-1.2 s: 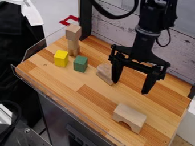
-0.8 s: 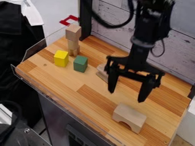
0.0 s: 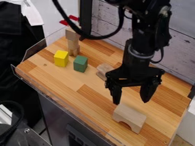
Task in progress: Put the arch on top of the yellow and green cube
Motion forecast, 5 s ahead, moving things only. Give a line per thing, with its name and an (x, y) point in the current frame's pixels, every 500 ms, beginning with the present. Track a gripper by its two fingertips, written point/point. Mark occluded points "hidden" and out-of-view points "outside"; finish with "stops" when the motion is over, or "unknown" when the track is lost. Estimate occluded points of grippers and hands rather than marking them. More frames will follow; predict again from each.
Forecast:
wooden arch block: (129, 118) (129, 118) (129, 118) (129, 118) (129, 118) (129, 118) (129, 118) (115, 98) (96, 72) (84, 59) (80, 54)
black robot gripper: (116, 104)/(145, 102) (121, 109)/(144, 102) (120, 117)/(142, 106) (121, 123)/(140, 108) (124, 125)/(142, 110) (126, 127)/(142, 112) (128, 127)/(141, 115) (114, 108)/(127, 96) (94, 81)/(107, 69) (82, 67)/(95, 55) (79, 61)/(90, 50)

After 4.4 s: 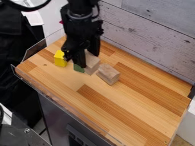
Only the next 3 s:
wooden arch block: (84, 59) (80, 55) (76, 50) (72, 46) (69, 48) (70, 50) (71, 53)
black robot gripper: (83, 68)/(96, 56) (80, 62)/(91, 51) (76, 57)/(86, 45) (73, 51)/(80, 40) (70, 53)/(77, 42) (71, 56)/(79, 44) (72, 59)/(80, 48)

